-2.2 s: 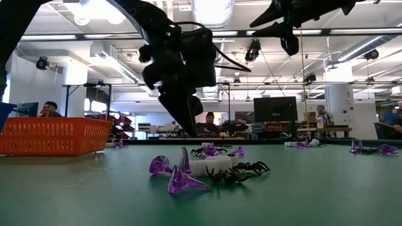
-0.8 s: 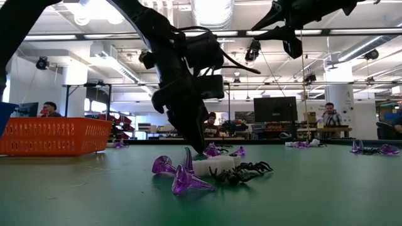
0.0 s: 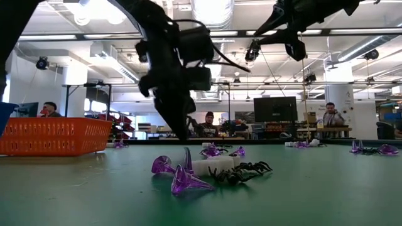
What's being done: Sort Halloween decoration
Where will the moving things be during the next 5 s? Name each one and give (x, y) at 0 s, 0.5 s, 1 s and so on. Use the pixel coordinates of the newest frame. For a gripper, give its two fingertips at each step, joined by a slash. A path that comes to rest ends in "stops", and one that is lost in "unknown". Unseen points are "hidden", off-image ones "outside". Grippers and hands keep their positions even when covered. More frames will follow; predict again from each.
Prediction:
black toy spider: (184, 139) (149, 93) hidden hidden hidden hidden hidden hidden hidden hidden hidden
blue plastic basket: (4, 117) (4, 117) (4, 117) (4, 117) (4, 117) (4, 117) (4, 117) (6, 122) (8, 127) stops
robot's left gripper: (184, 139)/(184, 139) (150, 93)/(150, 93) (79, 67)/(79, 67) outside outside outside outside outside (19, 81)/(6, 80) (67, 66)/(63, 65) (90, 62)/(92, 60)
robot's right gripper: (253, 37)/(255, 43) (253, 37)/(255, 43) (253, 37)/(255, 43) (253, 37)/(255, 43) (253, 37)/(255, 43) (253, 31)/(255, 38) (253, 32)/(255, 39) (254, 34)/(256, 41) (254, 34)/(256, 41) (253, 39)/(255, 44) (253, 83)/(257, 86)

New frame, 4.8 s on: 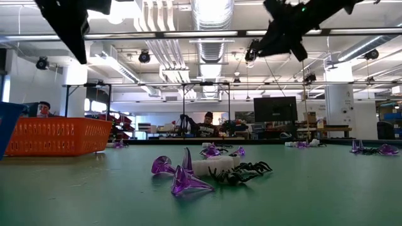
white plastic skull: (290, 144) (290, 144) (290, 144) (290, 144) (290, 144) (290, 144) (290, 144) (290, 142) (287, 128) (288, 96) (329, 57)
robot's left gripper: (85, 64)/(84, 62) (91, 62)/(93, 61) (91, 63)/(93, 61) (90, 63)/(91, 62) (85, 64)/(86, 63) (85, 64)/(85, 63) (85, 64)/(85, 63) (84, 64)/(84, 64) (80, 65)/(81, 64) stops
robot's right gripper: (253, 54)/(256, 58) (257, 112)/(261, 113) (261, 119)/(266, 121) (271, 117)/(278, 118) (283, 137)/(290, 136) (286, 147)/(294, 146) (287, 148)/(290, 147) (290, 144)/(291, 144) (282, 128)/(283, 128) (282, 94)/(282, 94) (323, 55)/(324, 55)

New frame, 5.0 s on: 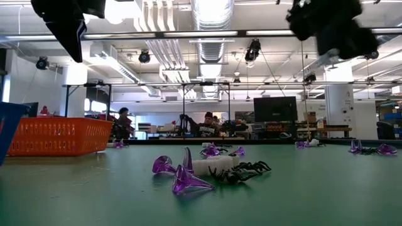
robot's left gripper: (80, 62)/(79, 62) (78, 57)/(77, 56) (77, 55)/(76, 53) (76, 55)/(75, 54) (77, 56)/(75, 55) (80, 57)/(79, 57) (91, 65)/(93, 65) (106, 88)/(109, 88) (110, 113)/(114, 112) (114, 132)/(117, 131) (114, 135)/(117, 134)
robot's right gripper: (323, 55)/(324, 55) outside outside outside outside (317, 64)/(327, 72) (273, 74)/(279, 78) (268, 76)/(272, 80) stops

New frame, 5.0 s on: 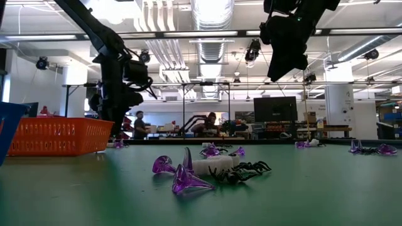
translucent purple witch hat: (118, 144) (118, 144) (118, 144) (118, 144) (118, 144) (118, 144) (118, 144) (117, 144) (117, 136) (111, 116) (98, 96)
robot's left gripper: (114, 135)/(117, 134) (114, 137)/(118, 136) (115, 137)/(118, 136) (115, 136)/(118, 136) (113, 140)/(117, 140) (112, 143)/(115, 142) (116, 142)/(118, 142) (116, 142)/(116, 142) (118, 133)/(118, 133) (113, 114)/(113, 114) (99, 89)/(99, 89)

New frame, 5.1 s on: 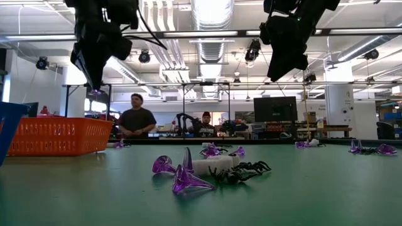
translucent purple witch hat: (95, 92) (87, 113) hidden hidden hidden hidden hidden hidden hidden hidden hidden
robot's left gripper: (97, 89)/(97, 89) (90, 108)/(90, 108) (78, 127)/(78, 127) (78, 125)/(79, 124) (77, 116)/(79, 113) (84, 87)/(83, 85) (84, 68)/(83, 64) (84, 63)/(82, 60) stops
robot's right gripper: (269, 77)/(271, 81) (269, 78)/(271, 81) (269, 78)/(271, 81) (269, 77)/(271, 81) (269, 77)/(271, 81) (266, 87)/(270, 90) (251, 69)/(256, 76) (242, 61)/(243, 73) (226, 60)/(220, 71) (219, 109)/(212, 115) (235, 140)/(227, 144)

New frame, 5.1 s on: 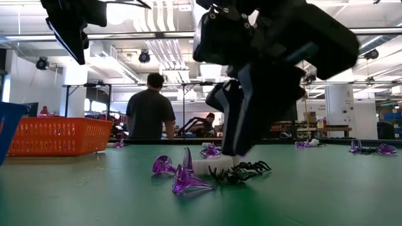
white plastic skull: (223, 163) (220, 163) (210, 142) (227, 91) hidden hidden hidden hidden hidden hidden hidden
robot's left gripper: (83, 64)/(82, 60) (75, 77)/(74, 74) (73, 77)/(73, 74) (72, 76)/(71, 72) (75, 75)/(74, 72) (81, 74)/(80, 70) (81, 74)/(80, 70) (81, 74)/(80, 70) (87, 72)/(85, 68) (119, 65)/(117, 62) (119, 55)/(118, 53)
robot's right gripper: (241, 152)/(231, 154) (236, 167)/(231, 167) (229, 159)/(229, 159) (231, 88)/(231, 89) (303, 46)/(303, 47) (401, 50)/(401, 51) outside outside outside outside (370, 60)/(386, 61)

